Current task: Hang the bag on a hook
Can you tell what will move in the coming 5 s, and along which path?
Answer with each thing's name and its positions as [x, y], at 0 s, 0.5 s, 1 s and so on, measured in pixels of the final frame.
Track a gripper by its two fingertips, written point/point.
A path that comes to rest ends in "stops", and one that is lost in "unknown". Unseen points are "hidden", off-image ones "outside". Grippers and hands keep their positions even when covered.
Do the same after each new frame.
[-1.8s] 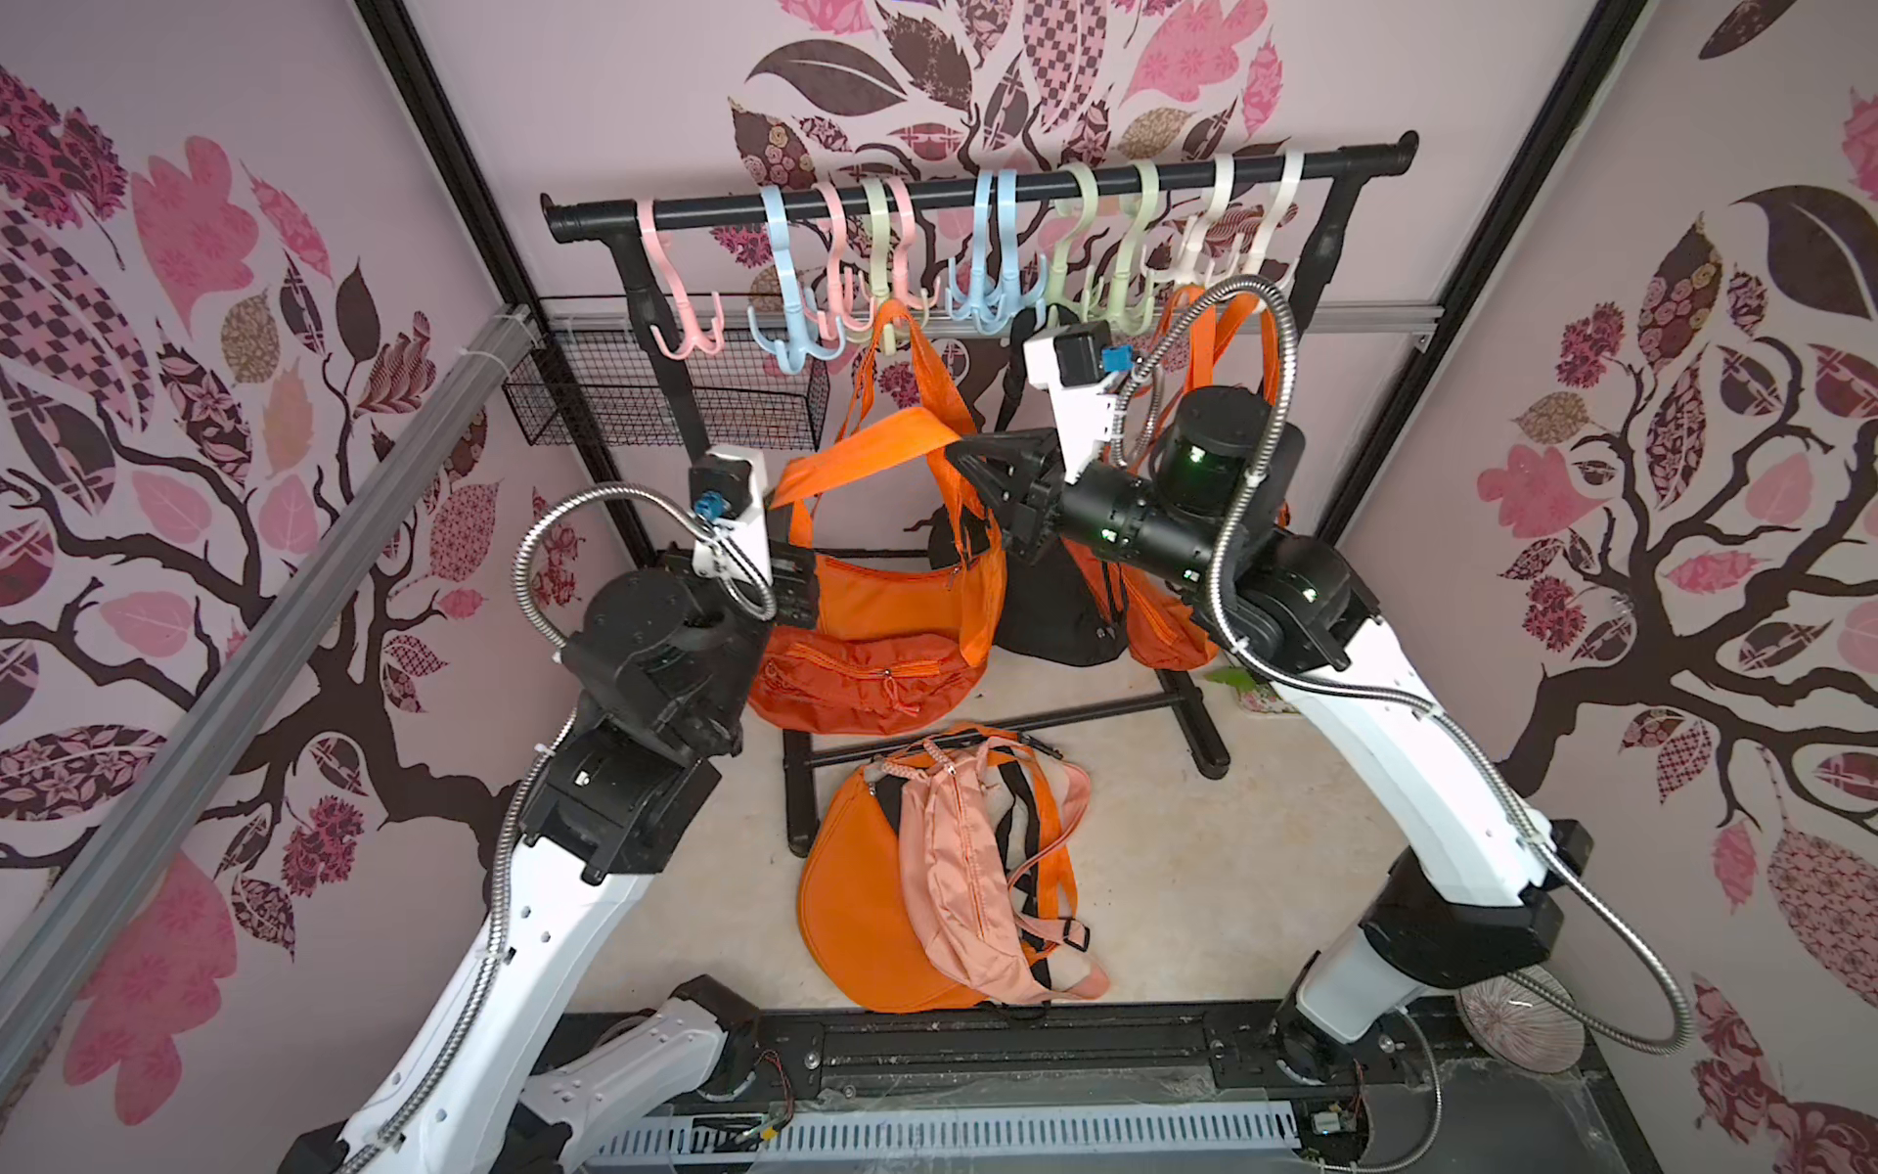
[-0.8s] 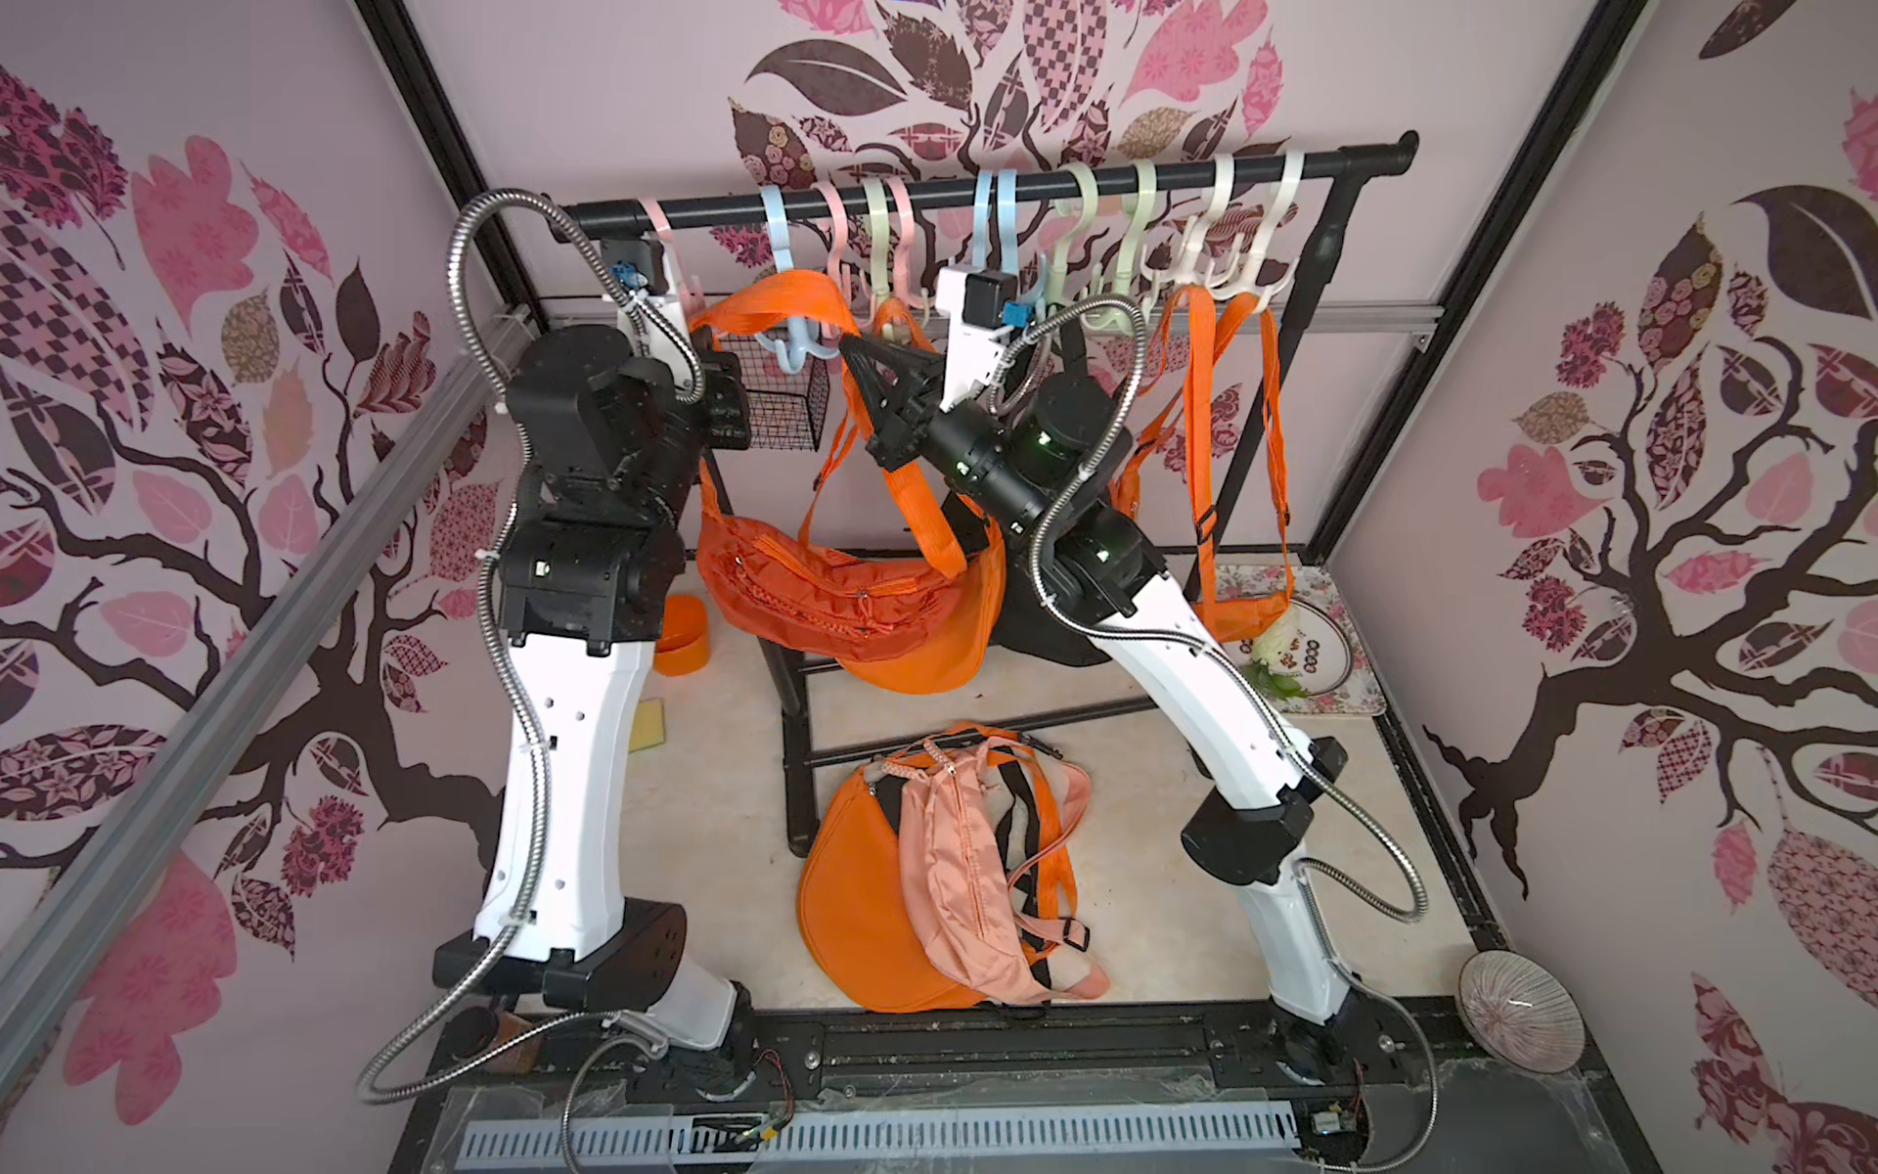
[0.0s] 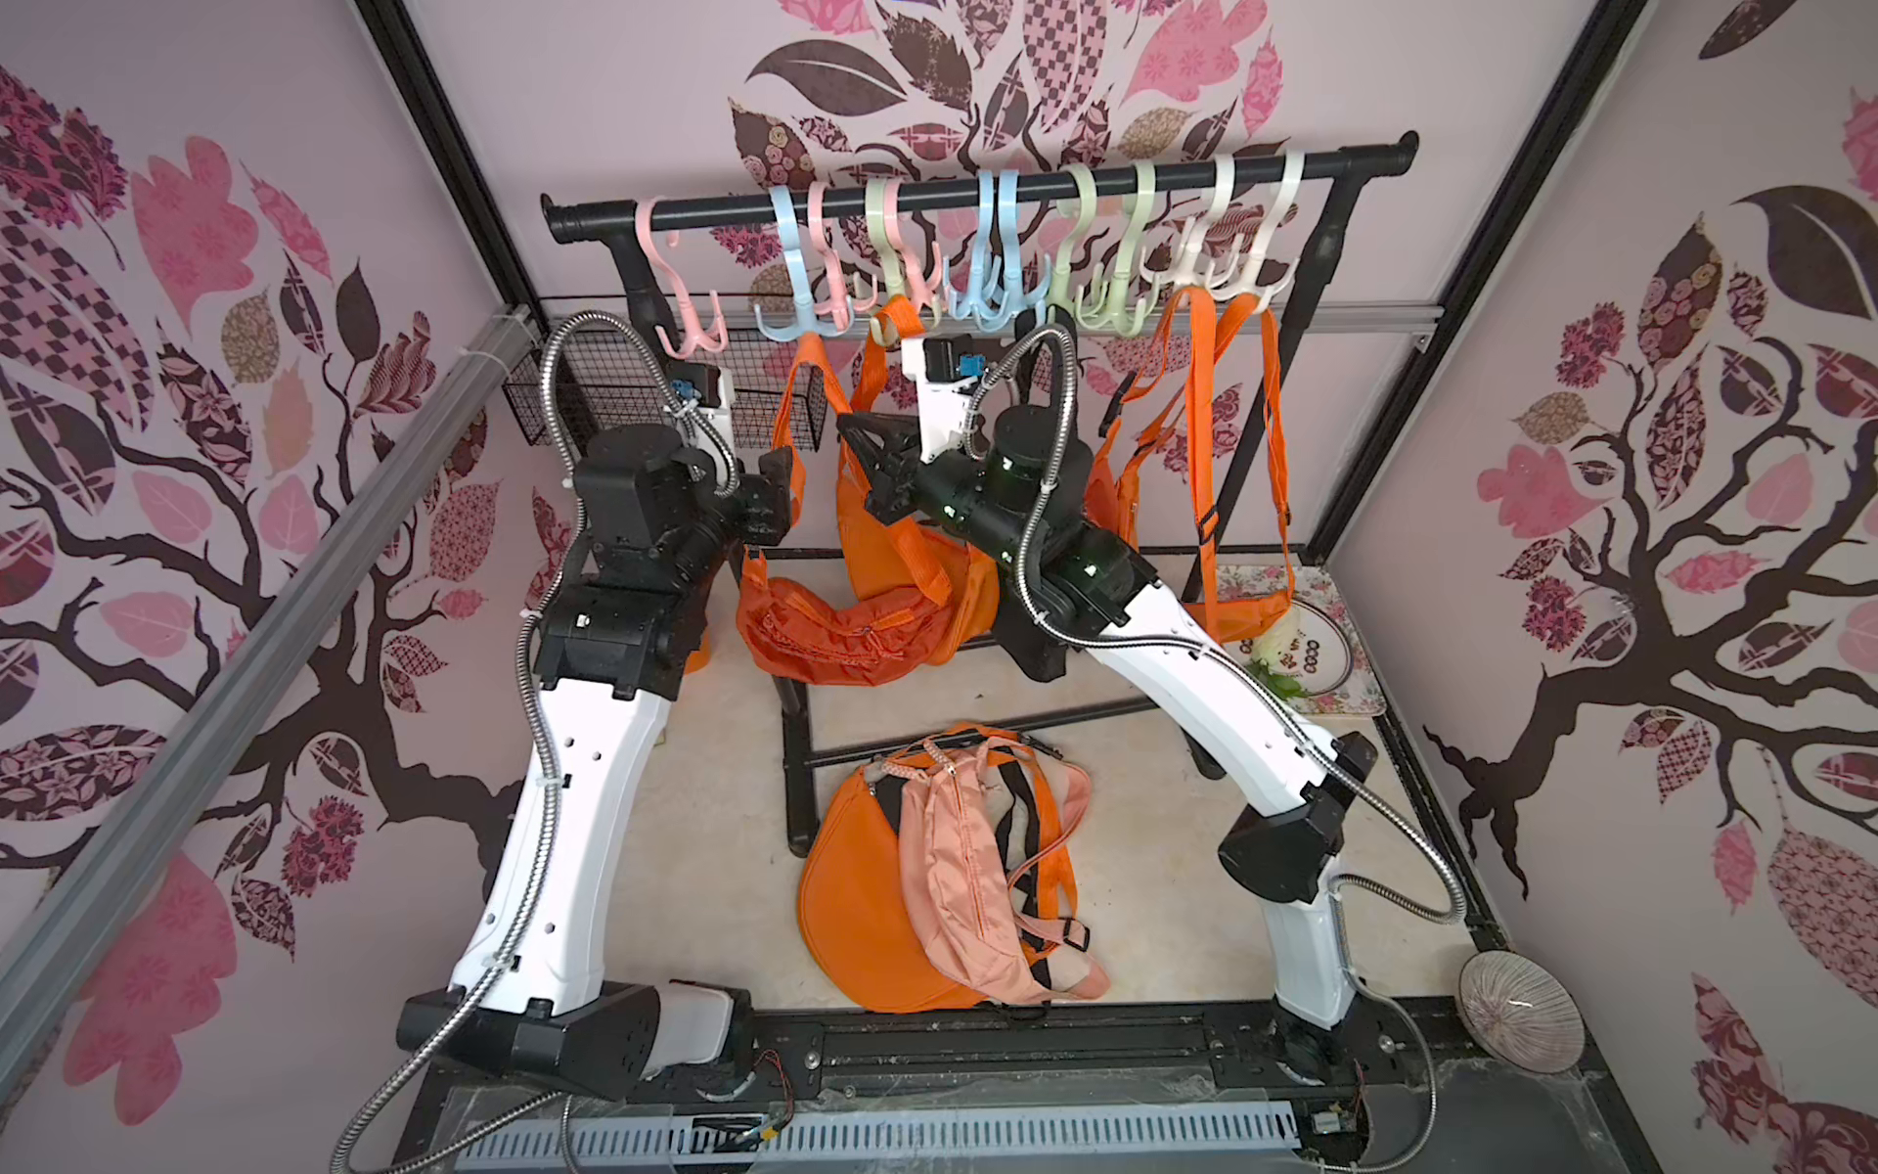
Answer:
dark orange waist bag: [845, 596] [846, 597] [873, 591] [867, 593] [857, 598] [837, 605] [840, 594] [830, 602] [819, 578] [872, 578] [873, 568]
left gripper: [778, 449]/[787, 458] [785, 445]/[794, 454] [807, 429]/[815, 438] [820, 432]/[829, 441] [824, 441]/[833, 450] [791, 458]/[800, 467] [759, 420]/[768, 429] [739, 390]/[748, 399] [769, 329]/[778, 338] [807, 376]/[816, 384] [804, 352]/[813, 361]
right gripper: [839, 417]/[836, 426] [850, 393]/[847, 402] [856, 360]/[853, 368] [853, 367]/[850, 376] [852, 373]/[849, 382] [854, 372]/[851, 380] [853, 367]/[850, 376] [848, 367]/[845, 376] [848, 364]/[845, 373] [869, 376]/[866, 384] [876, 357]/[871, 367]

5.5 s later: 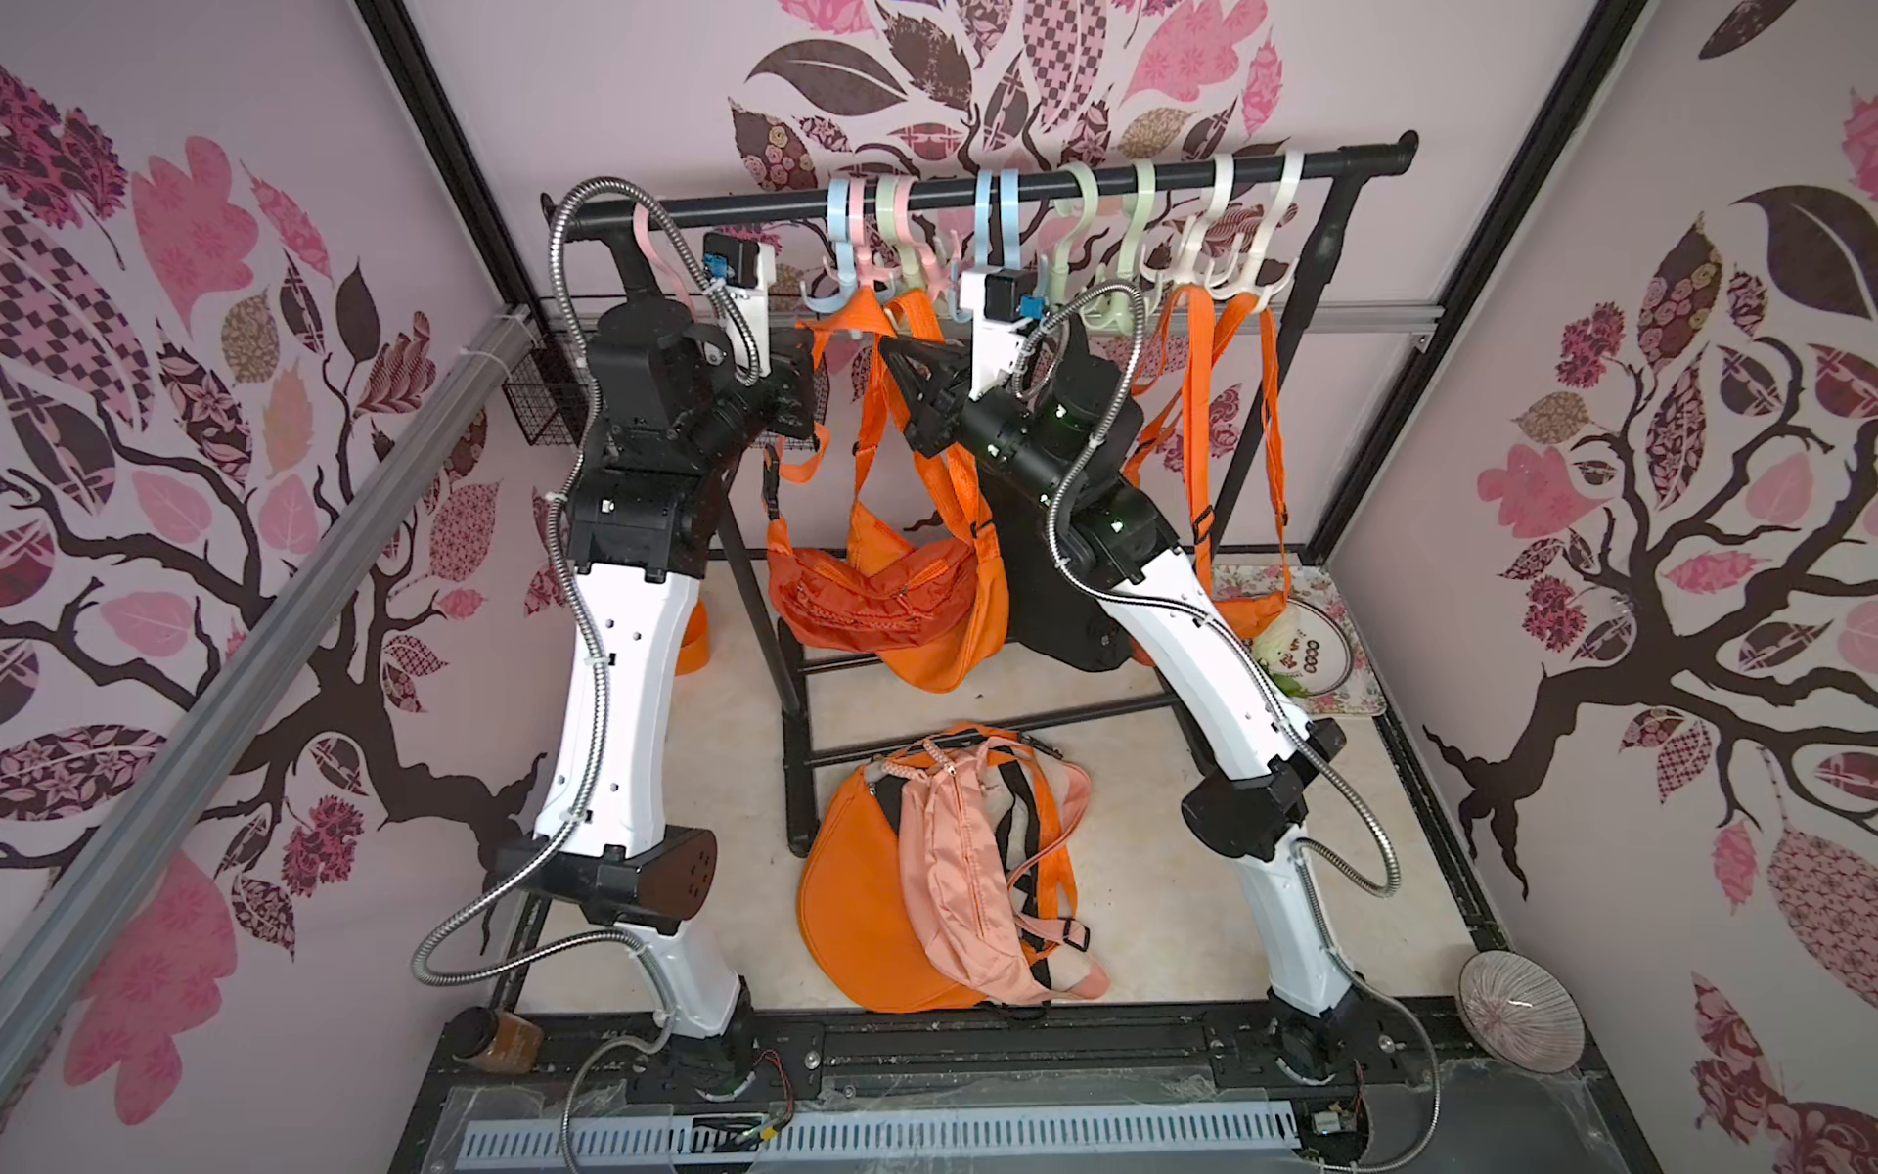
dark orange waist bag: [874, 558] [874, 558] [874, 558] [871, 577] [864, 700] [863, 728] [877, 740] stops
left gripper: [801, 329]/[810, 338] [791, 352]/[802, 366] [781, 376]/[794, 394] [773, 383]/[793, 387] [772, 440]/[800, 432] [809, 657]/[820, 676] [883, 722]/[886, 751] [901, 690]/[904, 719] stops
right gripper: [883, 338]/[877, 349] [863, 365]/[858, 380] [843, 392]/[839, 410] [864, 353]/[841, 376] [887, 446]/[850, 471] [969, 682]/[954, 709] [980, 731]/[974, 757] [1012, 725]/[1001, 754] [1024, 725]/[1009, 751] stops

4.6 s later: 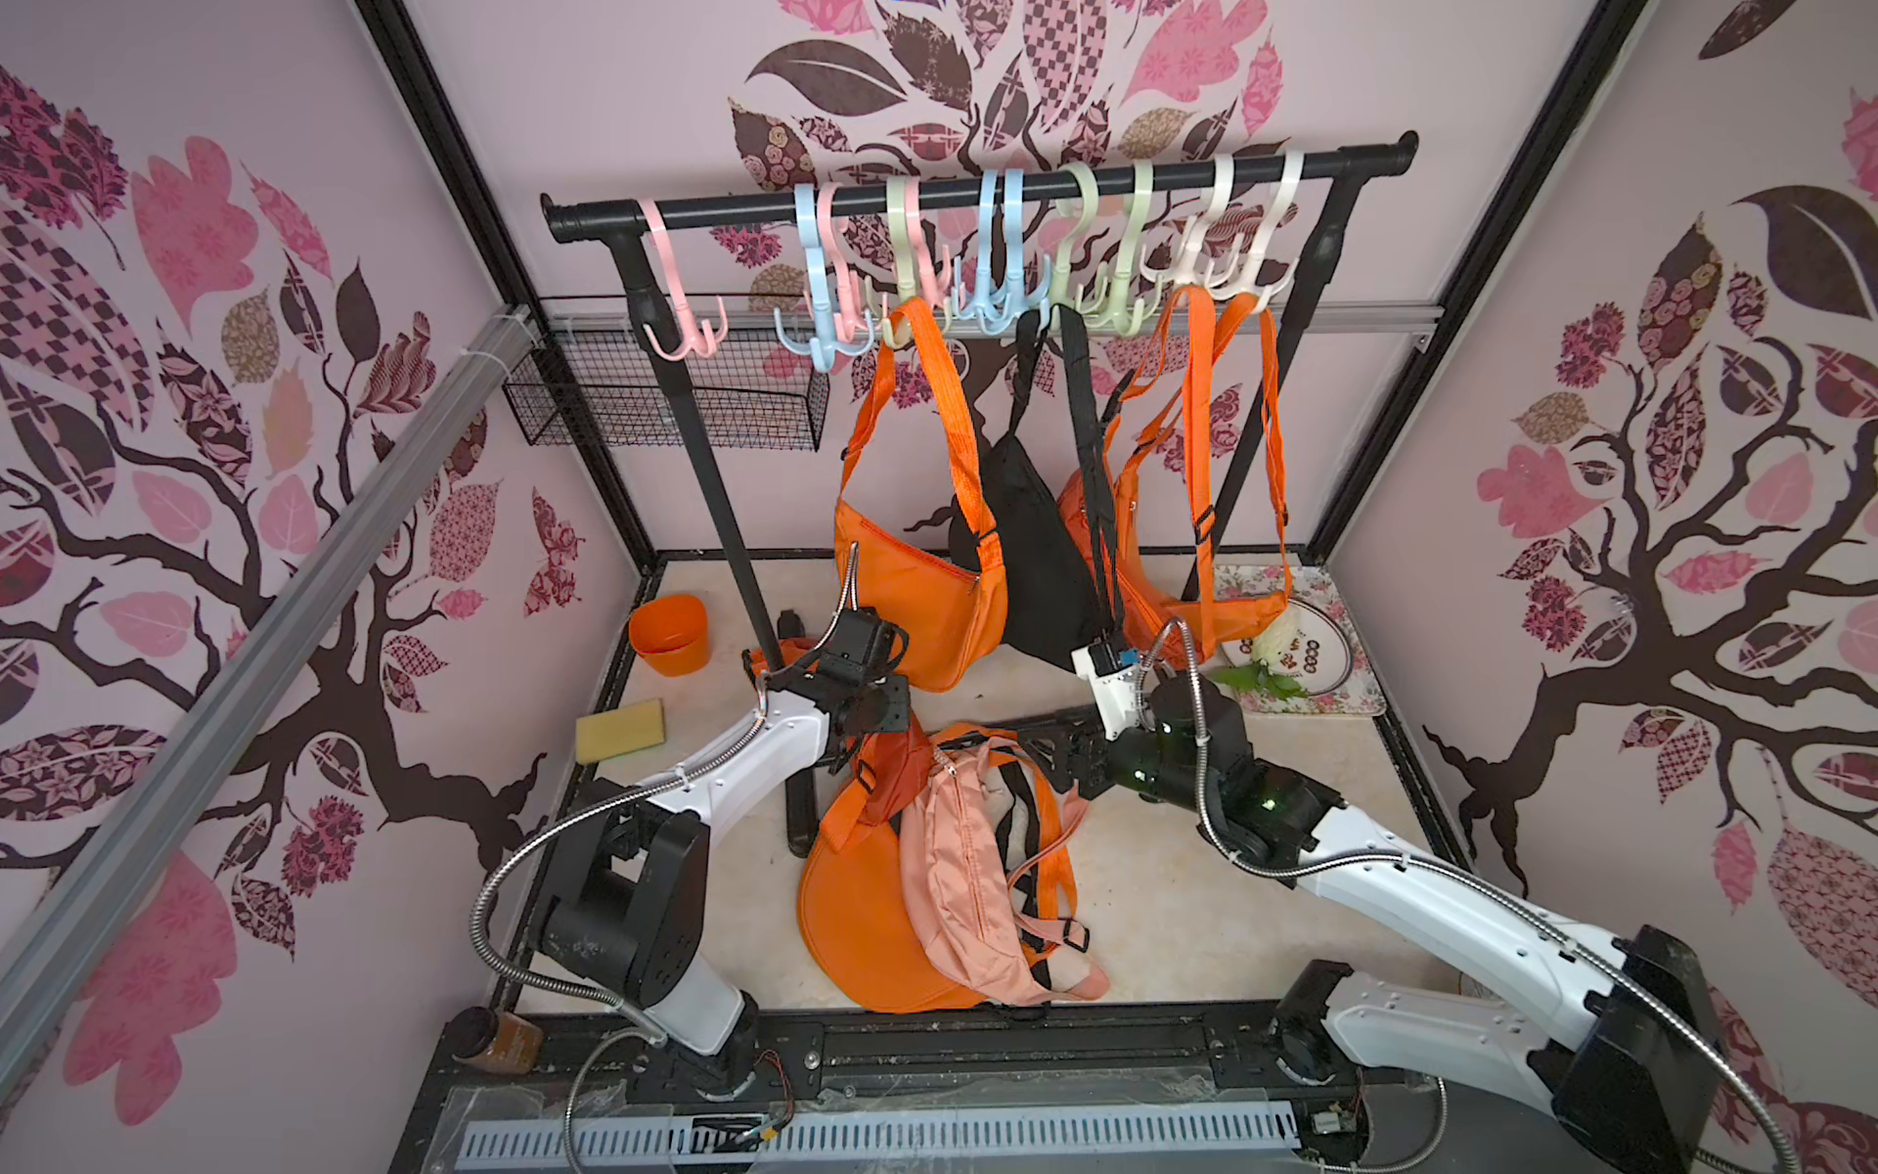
dark orange waist bag: [877, 745] [877, 745] [877, 745] [877, 745] [864, 702] [825, 690] [851, 558] [854, 575] [857, 535] [823, 543] [820, 564]
left gripper: [901, 690]/[907, 716] [901, 690]/[907, 716] [898, 690]/[904, 716] [895, 701]/[898, 713] [829, 564]/[838, 573] [813, 420]/[825, 429] [772, 323]/[784, 332] [819, 238]/[830, 247] [830, 298]/[847, 301] [830, 366]/[858, 357] [831, 444]/[866, 430]
right gripper: [1024, 725]/[1009, 751] [1039, 725]/[1024, 751] [1039, 725]/[1024, 751] [1039, 725]/[1024, 751] [1055, 719]/[1032, 746] [1068, 710]/[1042, 743] [1074, 707]/[1045, 737] [1083, 704]/[1053, 731] [1095, 699]/[1062, 724] stops

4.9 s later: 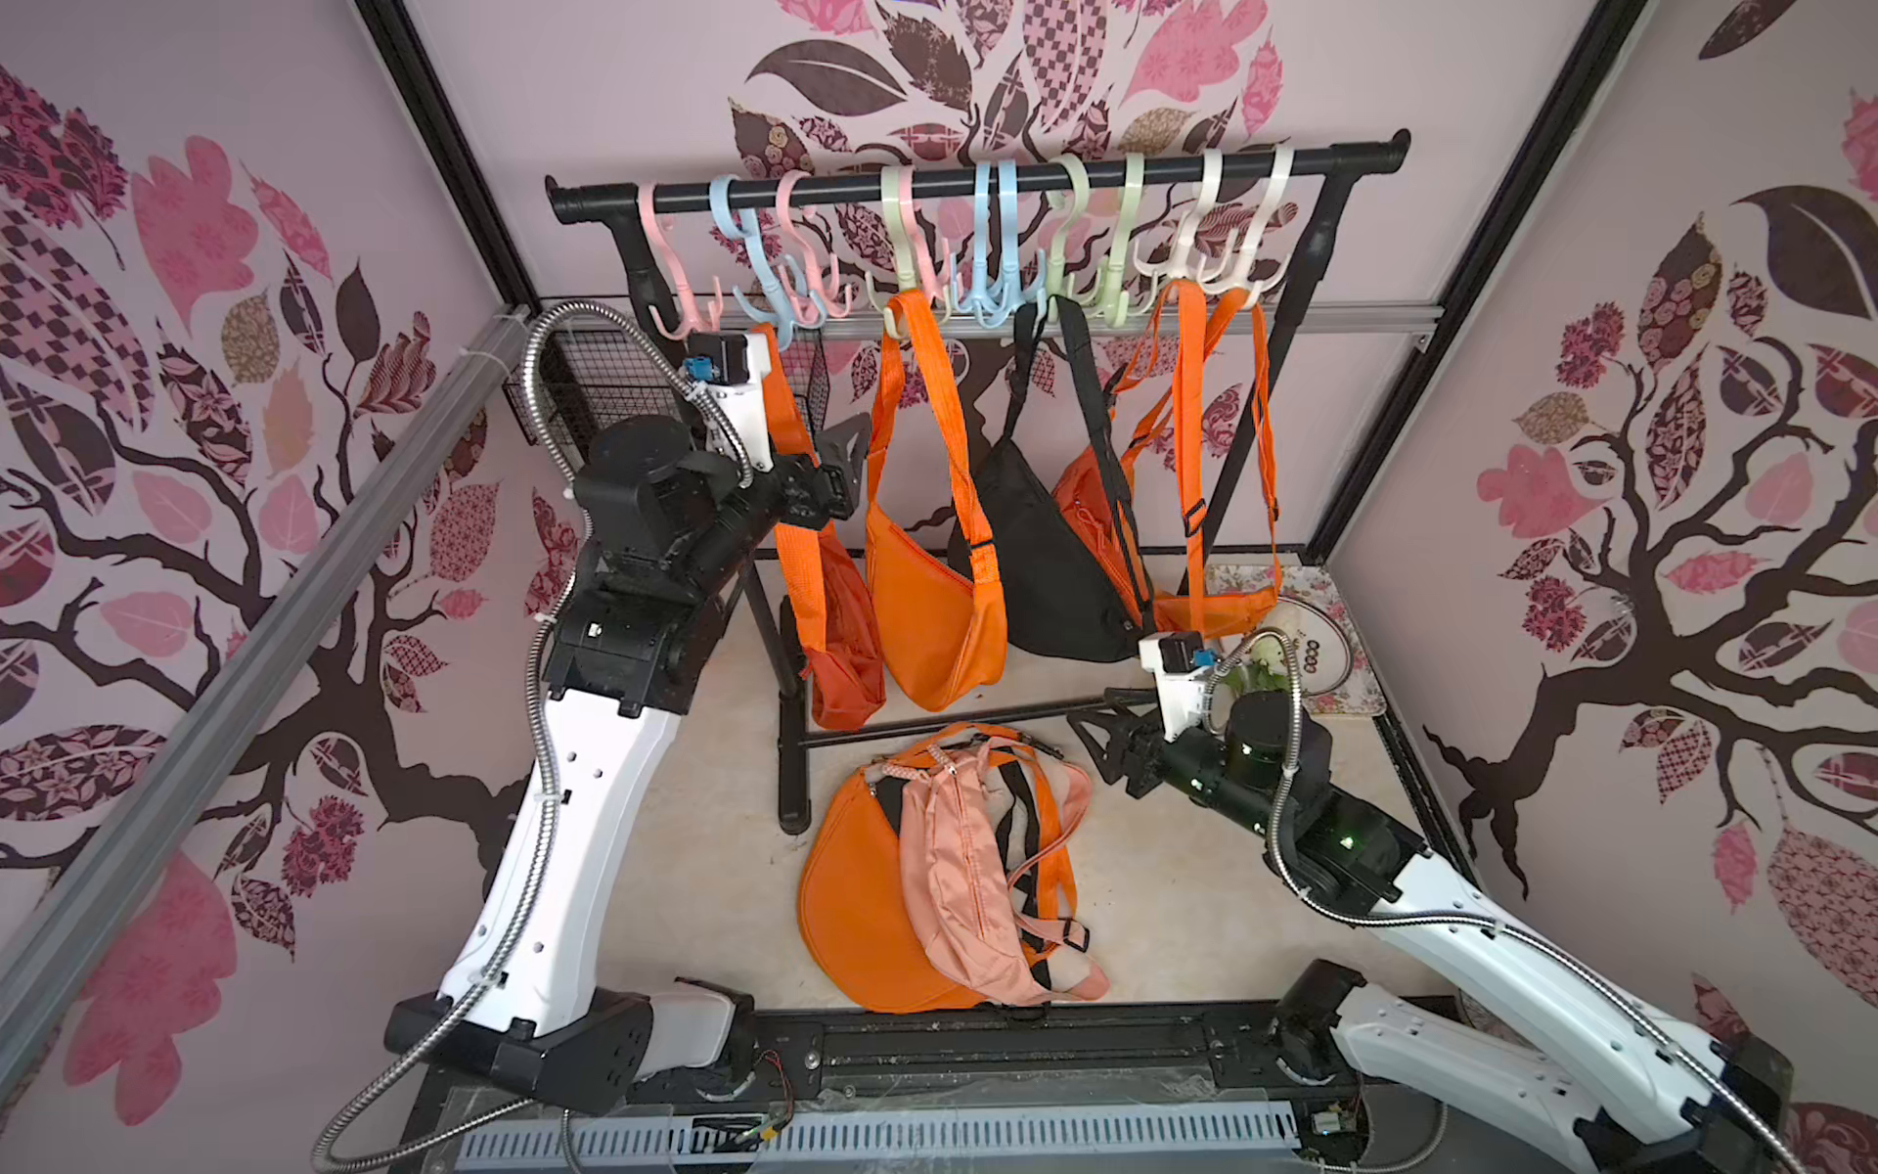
dark orange waist bag: [825, 572] [804, 528] [804, 522] [802, 530] [795, 528] [804, 528] [804, 540] [801, 528] [795, 522] stops
pink waist bag: [983, 875] [983, 875] [983, 875] [983, 875] [983, 875] [983, 875] [983, 816] [1024, 737] [1012, 593] [1006, 509] [1006, 488]
left gripper: [830, 434]/[866, 420] [833, 481]/[866, 470] [775, 569]/[807, 555] [895, 716]/[909, 733] [977, 798]/[980, 831] [945, 807]/[948, 842] [930, 778]/[948, 784] [939, 757]/[968, 760] [942, 625]/[971, 622] [936, 533]/[965, 528] [941, 510]/[970, 505]
right gripper: [1103, 696]/[1065, 719] [1115, 696]/[1071, 716] [1112, 696]/[1065, 716] [1078, 778]/[1061, 804] [1059, 810]/[1056, 839] [1074, 795]/[1074, 807] [1150, 652]/[1144, 660] [1215, 522]/[1209, 531] [1197, 335]/[1188, 343] [1197, 263]/[1188, 272] [1172, 285]/[1158, 294]

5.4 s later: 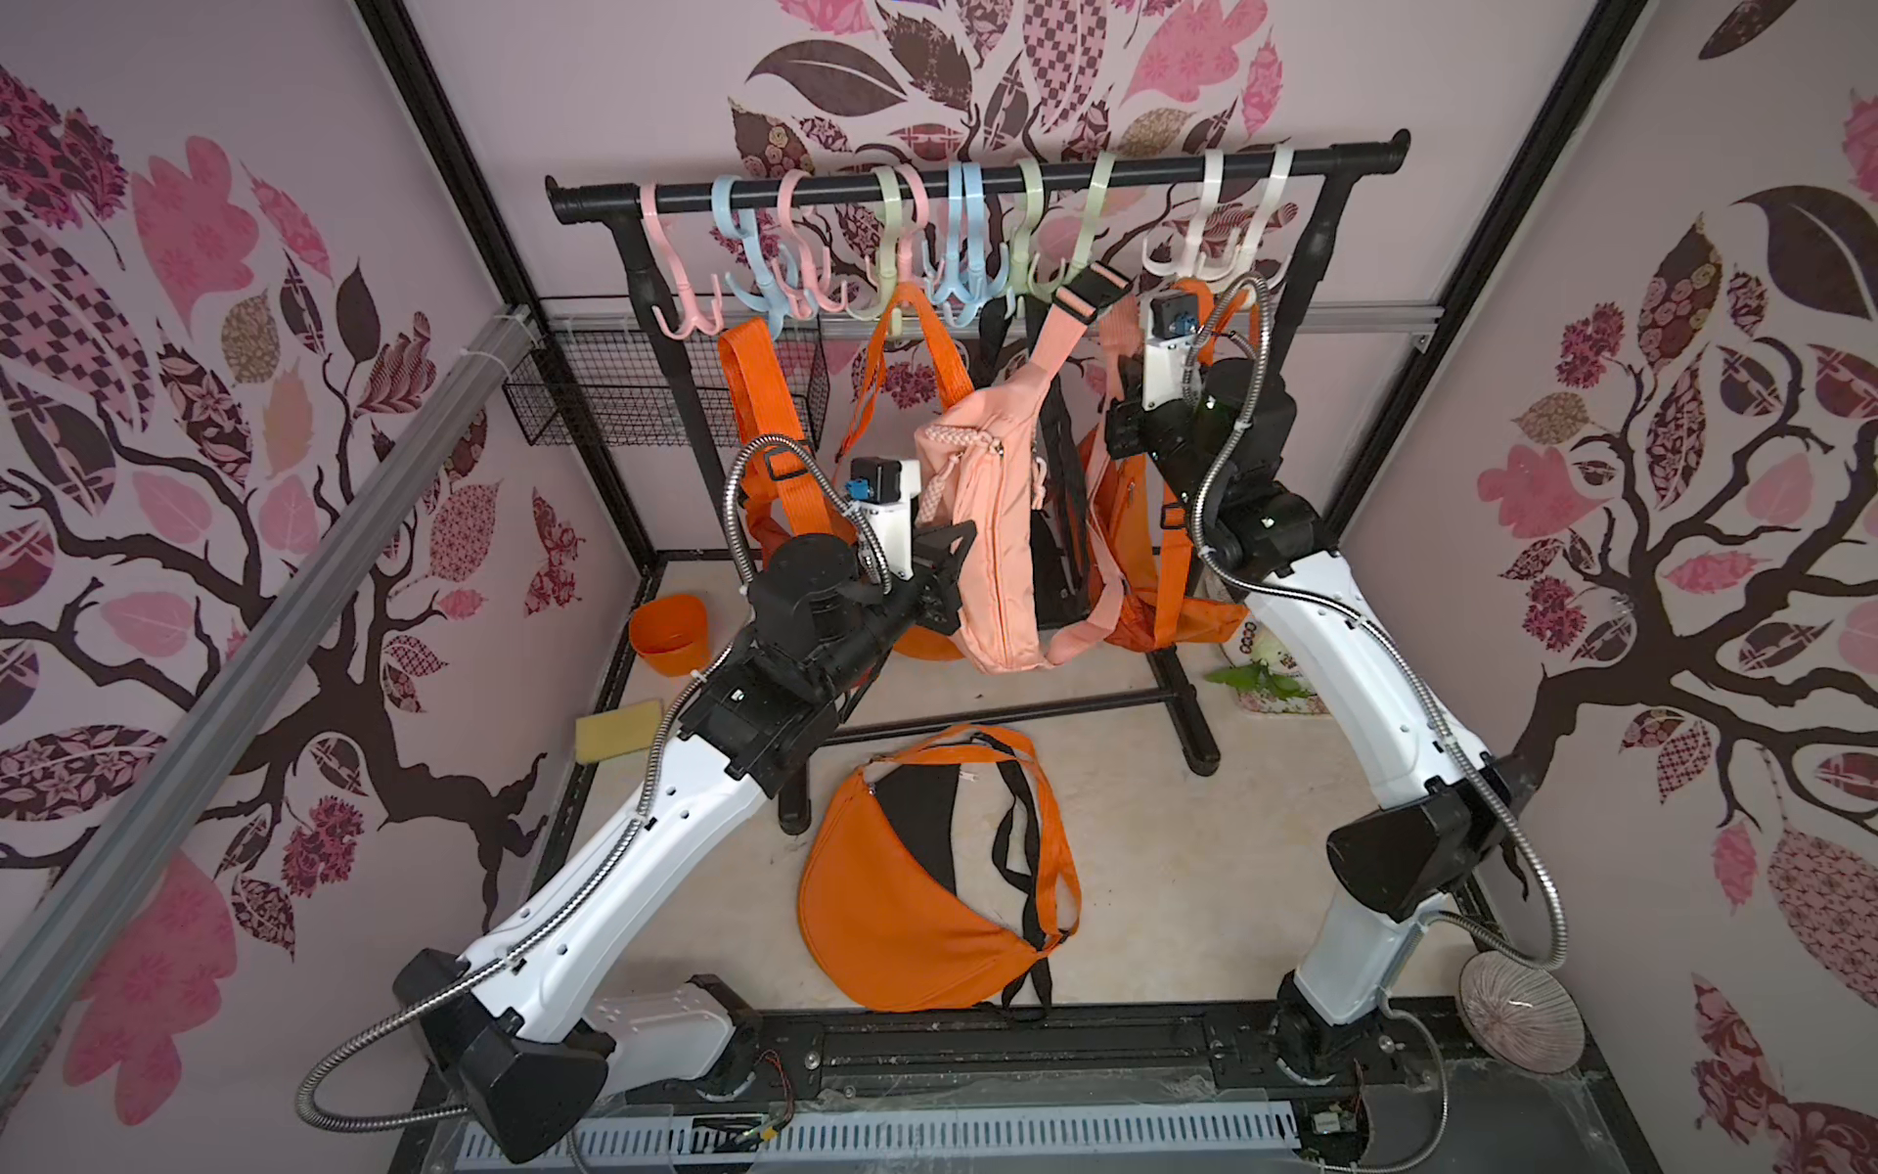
orange crescent bag: [921, 892] [921, 892] [921, 892] [921, 892] [921, 892] [921, 892] [929, 882] [926, 855] [914, 799] [907, 686] [1035, 603]
left gripper: [951, 528]/[980, 525] [963, 558]/[995, 552] [947, 684]/[964, 695] [899, 791]/[907, 818] [843, 828]/[854, 859] [837, 850]/[849, 877] [836, 856]/[846, 884] [827, 855]/[838, 883] [795, 822]/[812, 831] [758, 726]/[781, 723] [873, 645]/[900, 639]
right gripper: [1138, 352]/[1118, 361] [1148, 418]/[1123, 422] [1134, 597]/[1119, 612] [1096, 738]/[1090, 763] [1051, 768]/[1046, 795] [1045, 770]/[1044, 787] [1054, 742]/[1052, 754] [1031, 724]/[1028, 734] [1018, 639]/[1013, 648] [1028, 417]/[1020, 426] [1268, 273]/[1257, 282]

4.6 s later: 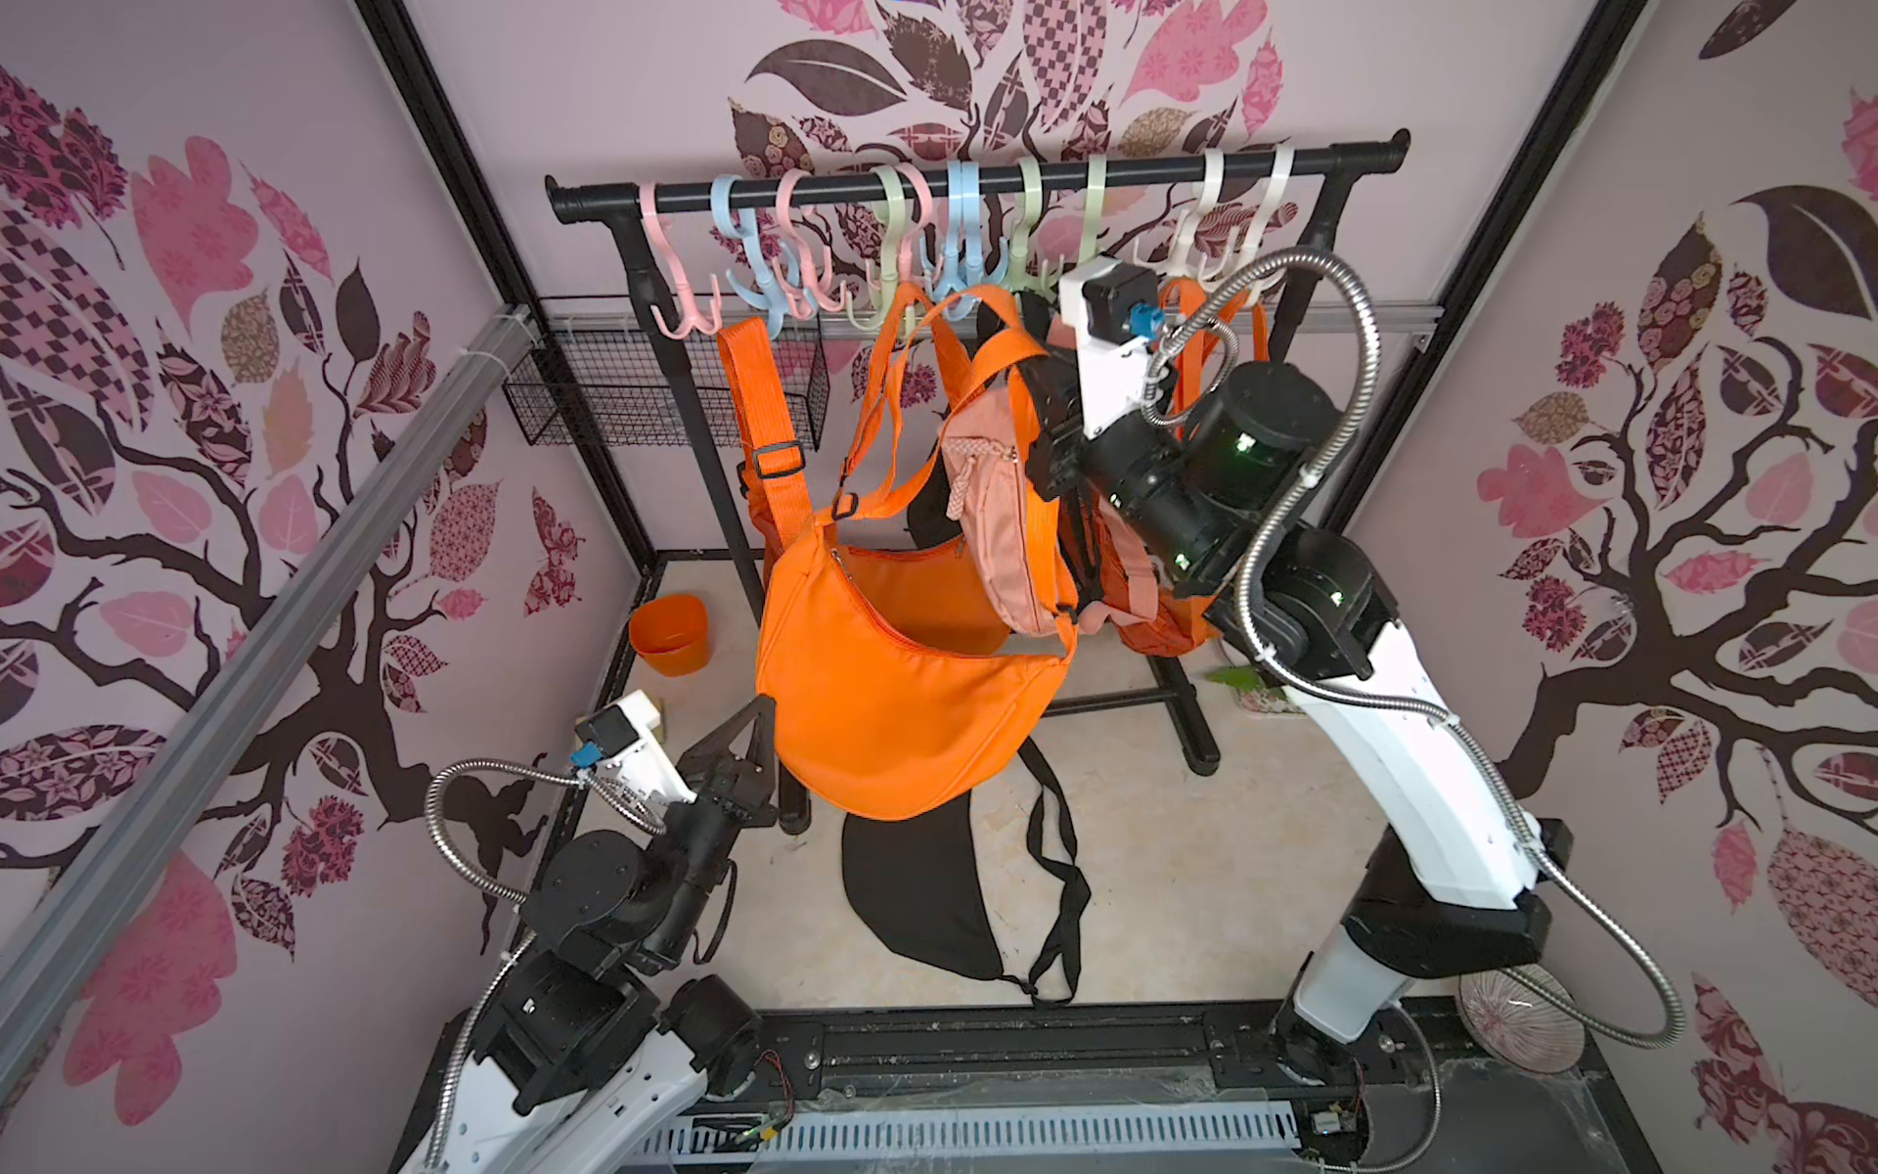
orange crescent bag: [907, 657] [1068, 589] [1128, 546] [1111, 526] [1109, 527] [1136, 539] [1149, 548] stops
left gripper: [751, 701]/[775, 699] [903, 631]/[931, 624] [976, 571]/[1006, 565] [957, 532]/[984, 527] [972, 530]/[996, 524] [996, 556]/[1023, 548] [984, 645]/[1011, 641] [941, 751]/[959, 764] [890, 812]/[898, 844] [875, 836]/[884, 867] [863, 856]/[871, 885]
right gripper: [1030, 361]/[1021, 370] [1327, 251]/[1316, 260] [1390, 223]/[1378, 232] [1335, 242]/[1323, 251] [1272, 305]/[1260, 314] [1246, 376]/[1226, 381] [1244, 487]/[1222, 492] [1199, 649]/[1183, 663] [1098, 795]/[1091, 824] [1058, 836]/[1058, 867] [1040, 857]/[1045, 880]

